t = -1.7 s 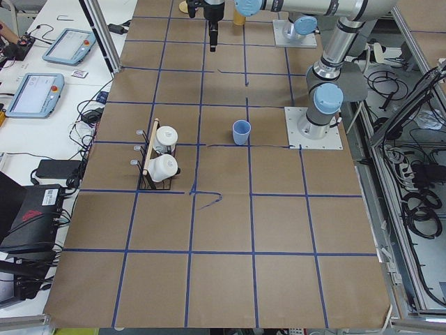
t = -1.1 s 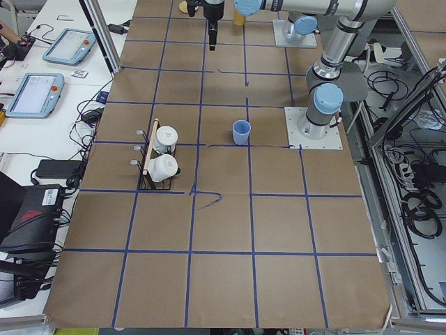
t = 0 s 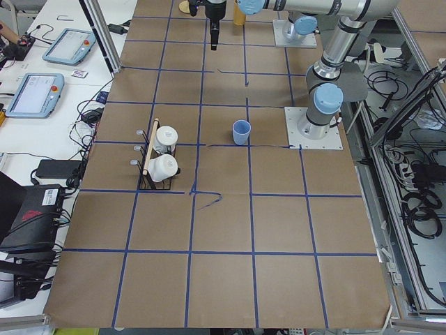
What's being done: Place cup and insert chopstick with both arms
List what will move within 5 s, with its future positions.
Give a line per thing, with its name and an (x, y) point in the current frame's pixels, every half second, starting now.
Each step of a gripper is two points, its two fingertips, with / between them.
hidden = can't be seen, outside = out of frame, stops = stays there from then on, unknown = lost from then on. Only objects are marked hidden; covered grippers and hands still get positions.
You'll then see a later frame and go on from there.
robot's left gripper: (214, 51)/(214, 37) (214, 51)/(214, 37) (214, 51)/(214, 37) (214, 51)/(214, 37) (214, 51)/(214, 37) (216, 54)/(216, 40) (224, 73)/(226, 60) (227, 103)/(230, 88) (232, 119)/(233, 104) (242, 125)/(241, 112) (244, 127)/(243, 116)
robot's right gripper: outside outside outside outside outside outside outside (242, 4)/outside stops

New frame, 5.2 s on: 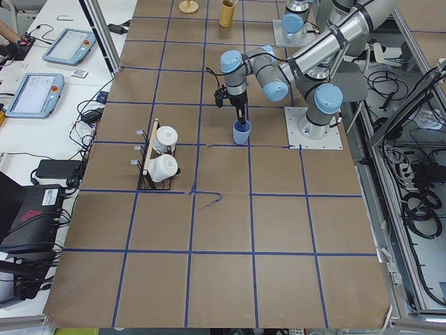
light blue cup: (242, 132) (241, 131) (234, 116) (222, 91) (210, 67) (195, 60) (187, 59) (183, 61) (179, 62) stops
robot's left gripper: (244, 125)/(243, 120) (242, 123)/(242, 123) (231, 110)/(230, 109) (219, 79)/(218, 79) (208, 61)/(208, 61) (195, 52)/(195, 52) (178, 50)/(178, 50) (177, 54)/(177, 53) (179, 56)/(177, 55) (180, 54)/(172, 44) (188, 39)/(182, 26)
robot's right gripper: (243, 1)/(244, 0) outside outside outside outside outside outside outside outside outside outside

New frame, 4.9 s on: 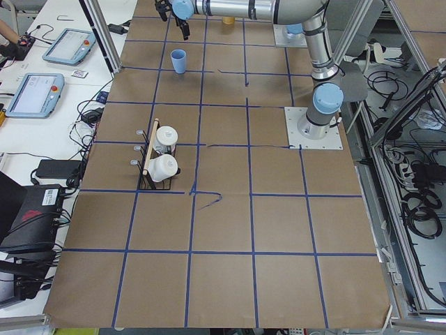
pink chopstick: hidden (180, 6) (178, 12) (175, 20) (174, 27) (174, 33) (175, 38) (176, 44) stops
robot's left gripper: (185, 42)/(178, 29) (208, 31)/(206, 18) (225, 45)/(223, 32) (213, 50)/(215, 36) (213, 50)/(215, 37) stops
robot's right gripper: outside outside outside (172, 7)/(174, 7) (172, 10)/(173, 10) (171, 17)/(173, 17) (171, 18)/(175, 18) (165, 12)/(183, 13) (172, 2)/(190, 6) (193, 3)/(208, 1) outside

